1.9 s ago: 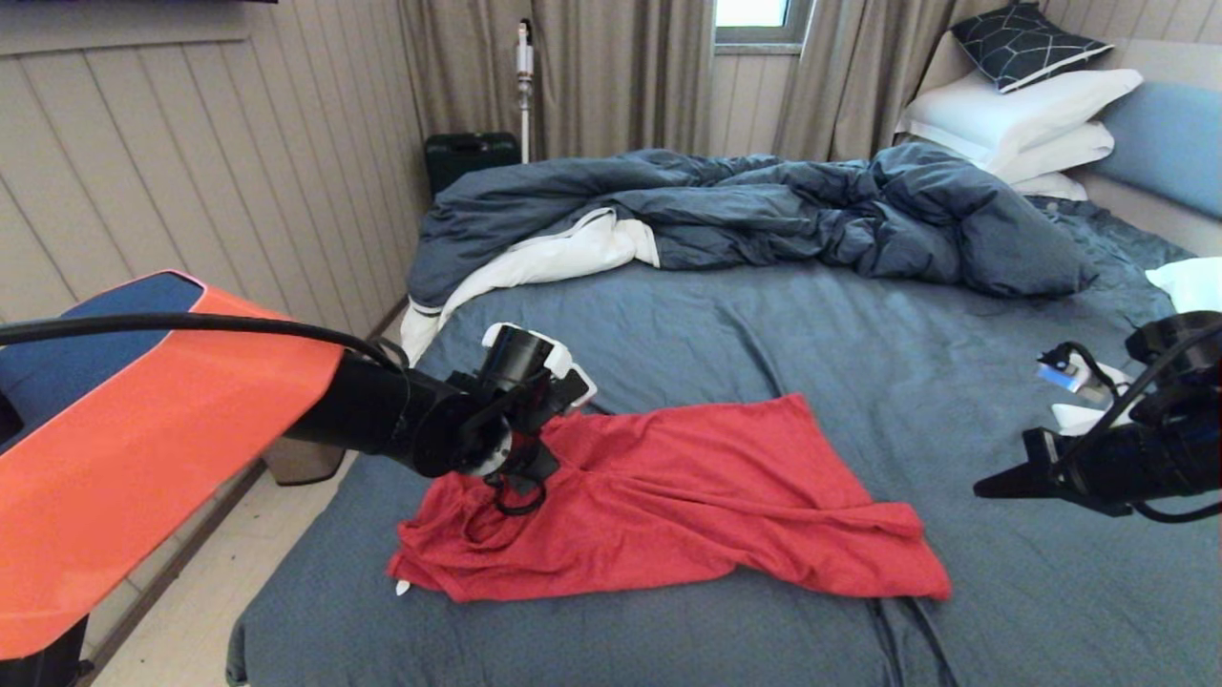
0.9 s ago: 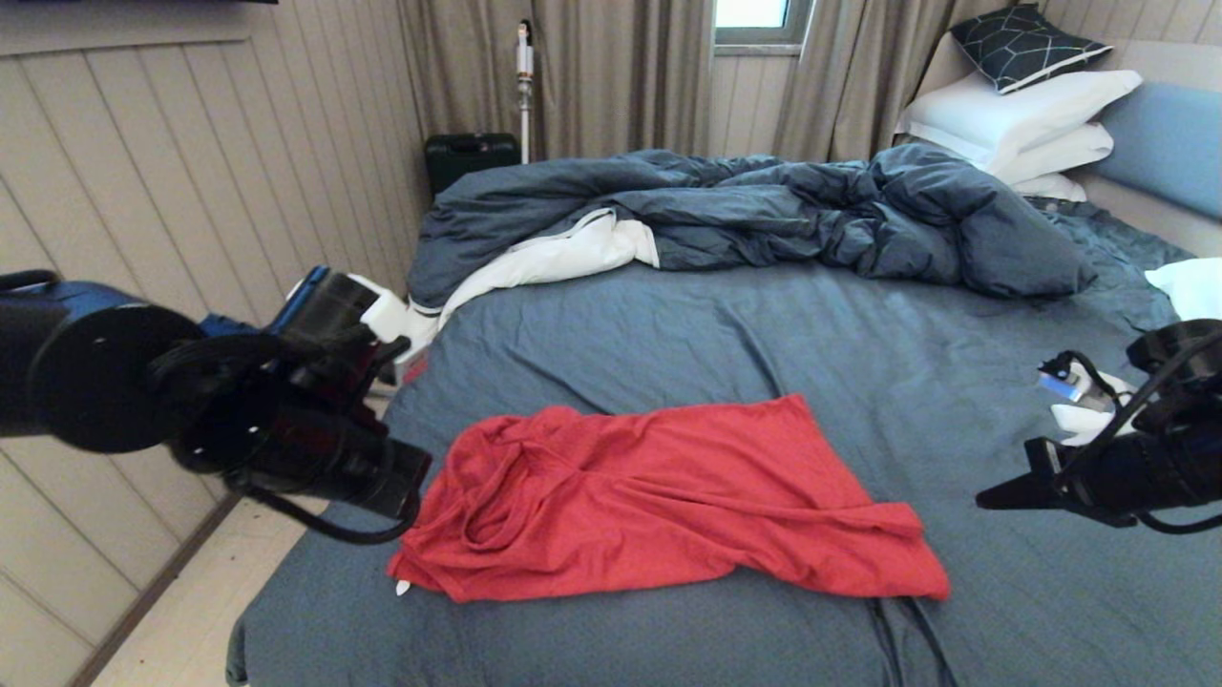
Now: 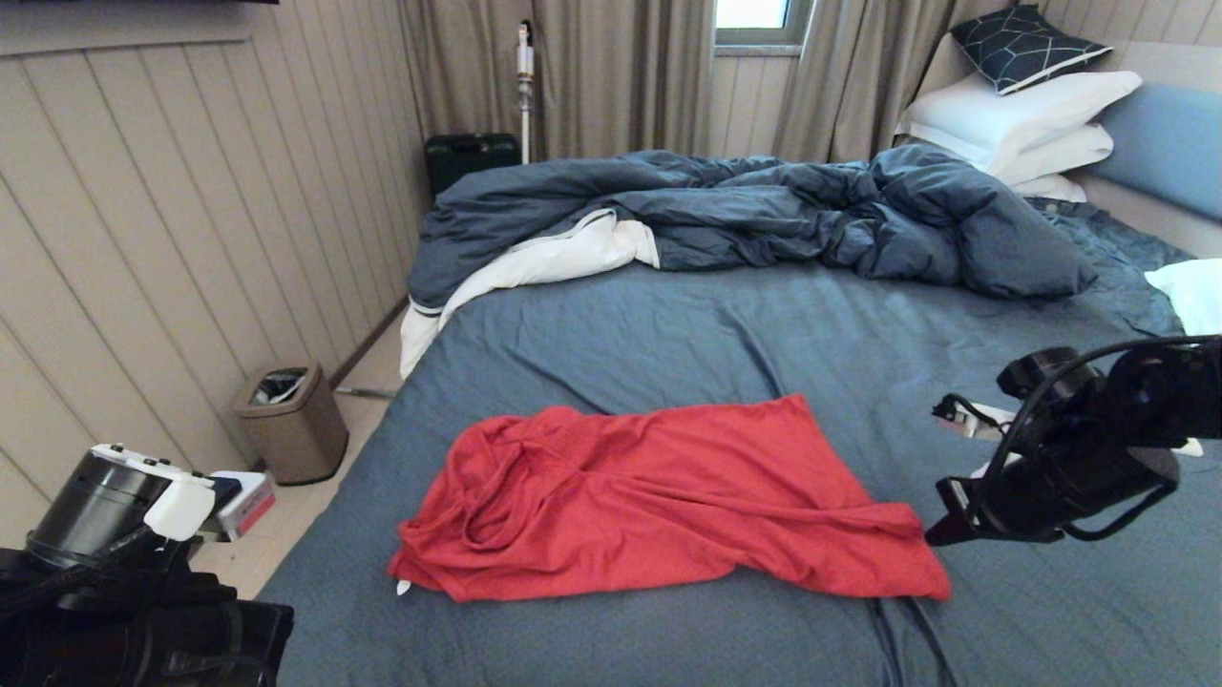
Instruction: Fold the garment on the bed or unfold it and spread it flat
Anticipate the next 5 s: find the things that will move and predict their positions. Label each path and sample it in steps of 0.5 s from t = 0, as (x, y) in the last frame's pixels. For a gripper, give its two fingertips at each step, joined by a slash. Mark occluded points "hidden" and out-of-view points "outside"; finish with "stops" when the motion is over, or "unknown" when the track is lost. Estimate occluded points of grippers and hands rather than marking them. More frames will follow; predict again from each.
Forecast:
robot's left gripper: (273, 641)/(275, 641) (286, 642)/(289, 643) (299, 629)/(301, 630) (304, 619)/(306, 619) (306, 616)/(309, 616) (312, 608)/(314, 609) (319, 596)/(321, 597) (308, 571)/(310, 571) (336, 580)/(358, 582) (350, 560)/(417, 568) (402, 549)/(480, 570)
robot's right gripper: (929, 546)/(932, 546) (891, 506)/(893, 506) (864, 467)/(866, 467) (931, 561)/(934, 561) (921, 557)/(924, 557) (892, 515)/(895, 515) (851, 457)/(854, 457) (875, 466)/(877, 466) (917, 531)/(920, 531) (927, 551)/(930, 551) (941, 558)/(944, 559)

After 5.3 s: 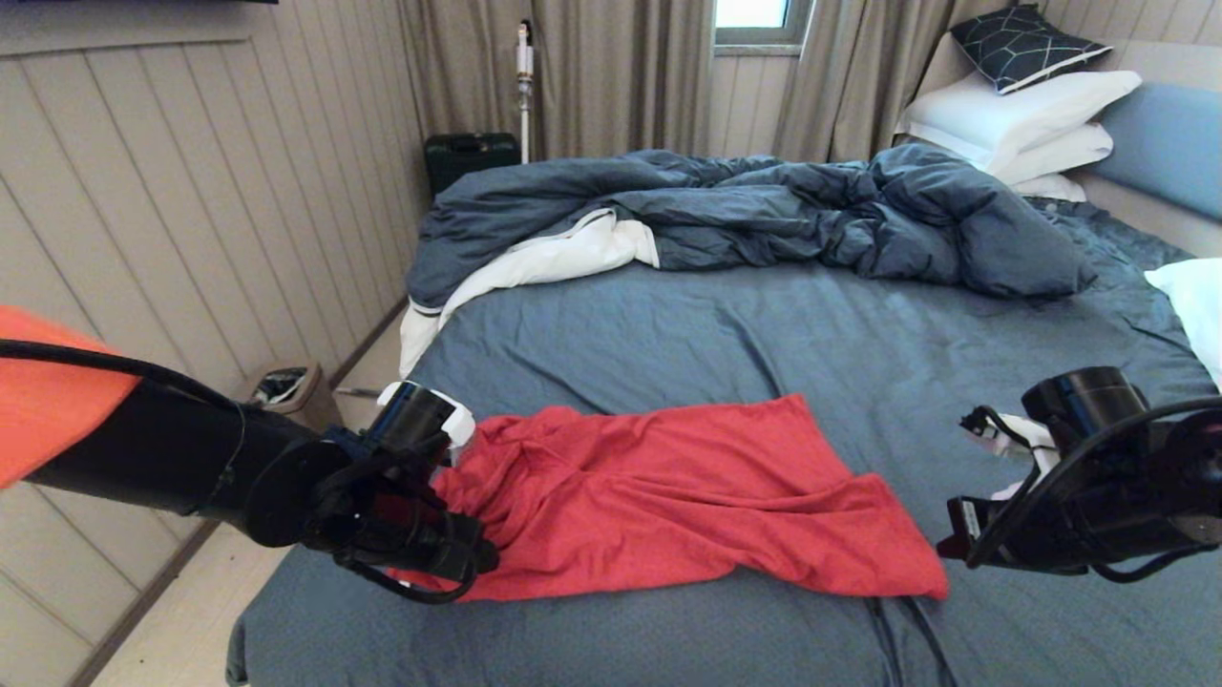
robot's left gripper: (406, 548)/(487, 573) (395, 533)/(480, 562) (406, 534)/(490, 562) (407, 535)/(492, 562) (406, 534)/(492, 561) (405, 533)/(492, 559) (407, 534)/(492, 559) (415, 539)/(486, 560) (456, 538)/(459, 539) (454, 526)/(457, 527) (427, 562)/(430, 563)
robot's right gripper: (941, 559)/(944, 559) (940, 561)/(943, 562) (938, 567)/(940, 567) (936, 576)/(939, 576) (925, 570)/(943, 572) (897, 563)/(959, 570) (879, 566)/(956, 574) (882, 572)/(950, 577) (911, 583)/(914, 583) (915, 575)/(918, 575) (962, 613)/(966, 613)

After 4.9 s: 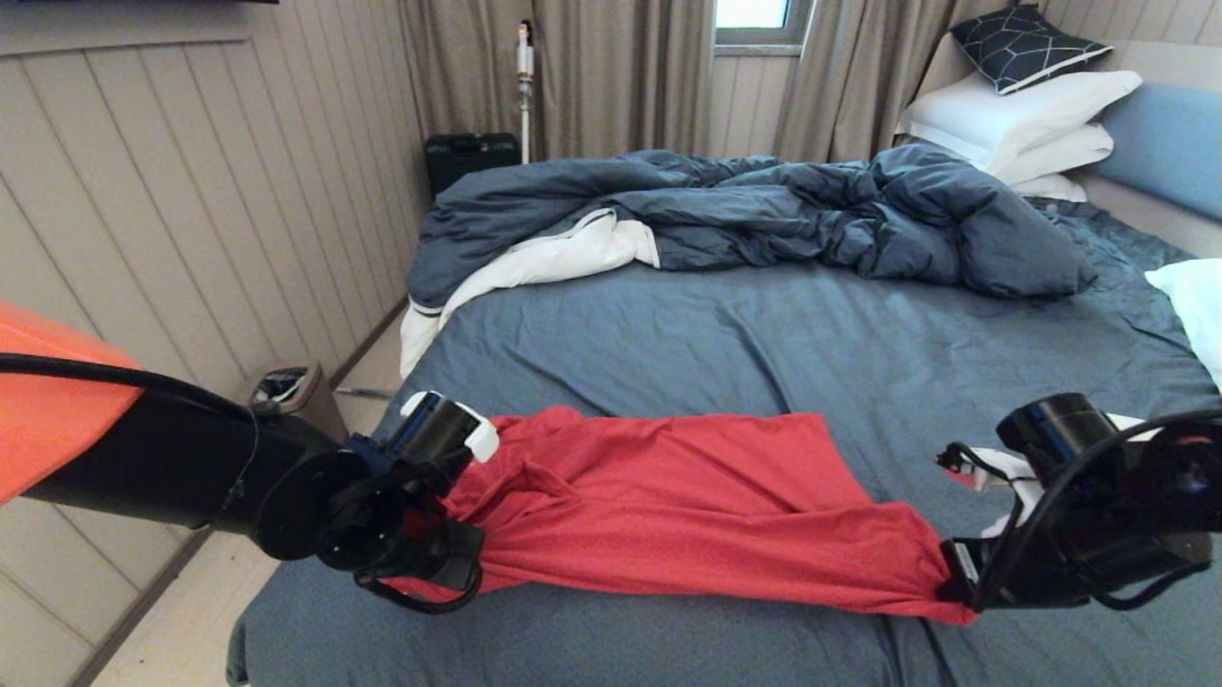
red T-shirt: (664, 513) (678, 542) (687, 564) (687, 567) (687, 570) stops
robot's left gripper: (428, 558)/(431, 559) (420, 580)/(423, 582) (410, 639)/(414, 641) (402, 616)/(439, 634) (379, 603)/(452, 633) (374, 595)/(461, 630) (372, 588)/(465, 623) (370, 575)/(467, 609) (392, 478)/(486, 494) (460, 423)/(483, 426) (450, 433)/(452, 433)
robot's right gripper: (948, 604)/(951, 604) (1007, 649)/(1010, 649) outside outside outside outside outside (978, 685)/(1049, 677) (954, 578)/(1040, 580) (951, 521)/(957, 521) (911, 480)/(915, 481)

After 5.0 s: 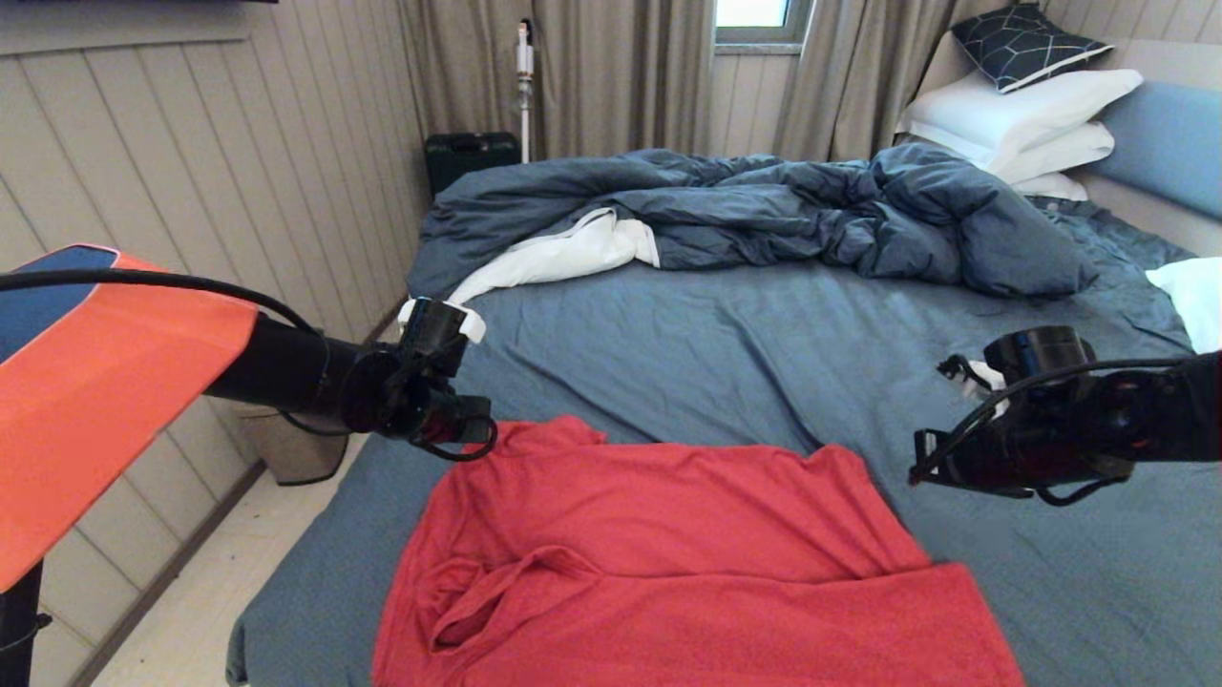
robot's left gripper: (450, 433)/(452, 433) (448, 436)/(449, 436) (445, 446)/(446, 446) (442, 452)/(444, 452) (441, 453)/(443, 454) (443, 448)/(445, 448) (434, 453)/(466, 456) (434, 455)/(493, 464) (433, 462)/(501, 474) (468, 466)/(470, 466) (455, 459)/(457, 459)
robot's right gripper: (911, 480)/(915, 481) (859, 464)/(908, 472) (825, 456)/(893, 465) (795, 462)/(868, 469) (808, 470)/(851, 474) (846, 458)/(849, 458) (854, 460)/(857, 461) (854, 460)/(857, 461) (853, 464)/(856, 464) (853, 465)/(856, 465) (866, 467)/(870, 468)

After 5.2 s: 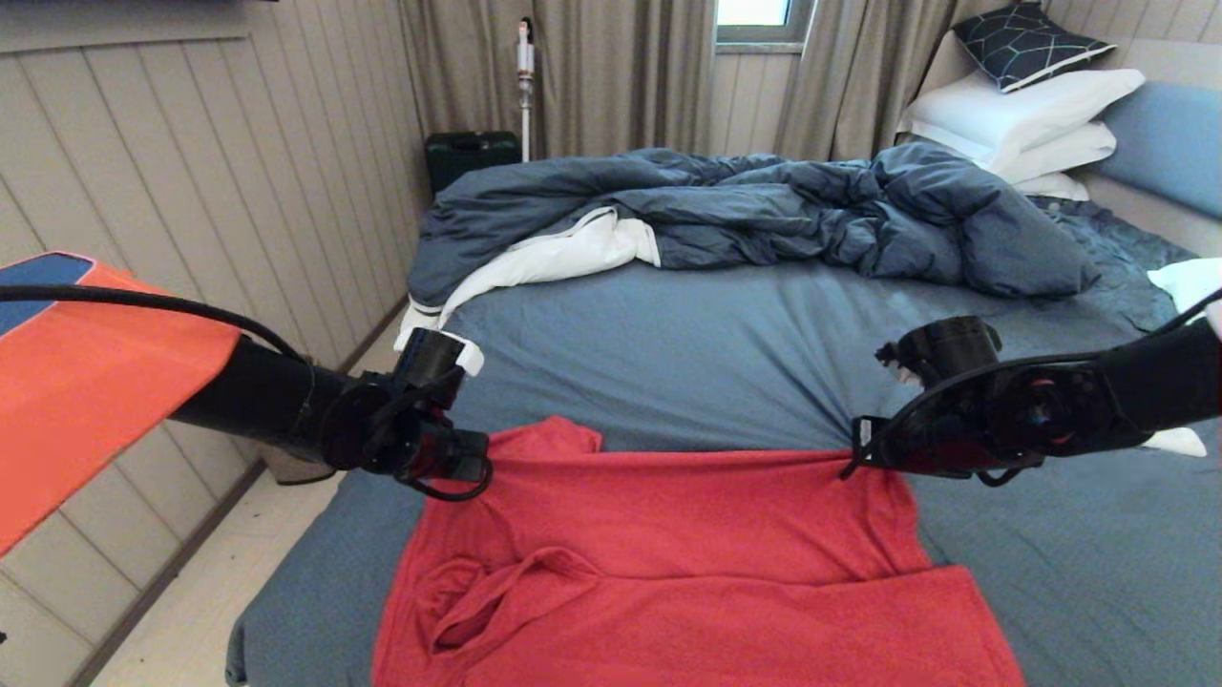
red T-shirt: (684, 578) (682, 583) (680, 585) (680, 586) (678, 584) (678, 582) (682, 580) (680, 589) (679, 598) stops
robot's left gripper: (446, 466)/(447, 466) (442, 465)/(443, 465) (443, 463)/(445, 464) (445, 464)/(447, 464) (448, 463)/(449, 463) (447, 457)/(448, 457) (427, 458)/(429, 458) (417, 488)/(419, 489) (409, 521)/(412, 521) (376, 538)/(432, 545) (353, 530)/(435, 541)
robot's right gripper: (876, 474)/(880, 474) (870, 479)/(898, 482) (847, 479)/(912, 486) (833, 488)/(910, 496) (865, 498)/(867, 498) (868, 486)/(871, 487) (895, 484)/(898, 484) (926, 519)/(929, 519) (927, 543)/(932, 543) (901, 559)/(964, 564) (900, 550)/(990, 558)

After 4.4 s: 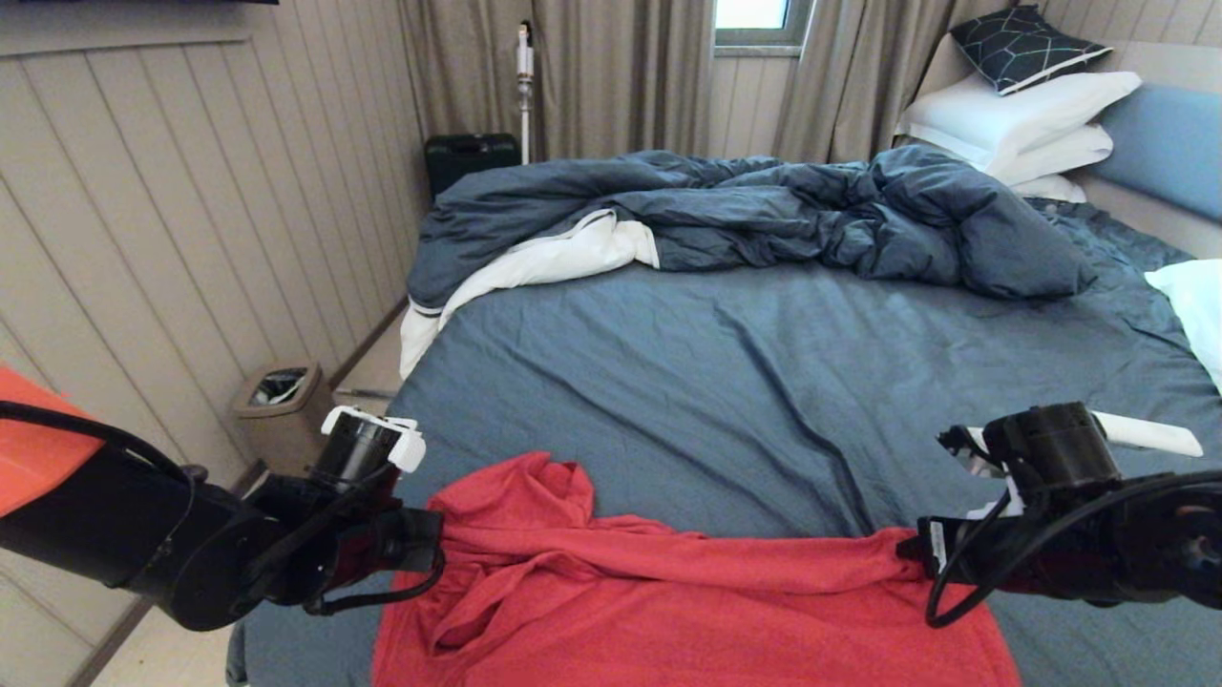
robot's left gripper: (382, 535)/(429, 541) (356, 531)/(435, 542) (361, 524)/(424, 532) (423, 440)/(425, 440) (500, 434)/(501, 434) (526, 458)/(549, 465) (511, 464)/(567, 480) (500, 470)/(556, 485) (527, 471)/(529, 471) (498, 469)/(500, 469) (435, 531)/(437, 532)
robot's right gripper: (904, 558)/(958, 563) (898, 548)/(984, 556) (924, 540)/(978, 546) (934, 491)/(937, 491) (925, 500)/(928, 500) (924, 520)/(927, 520) (925, 524)/(928, 525) (922, 527)/(925, 527) (922, 528)/(925, 529) stops

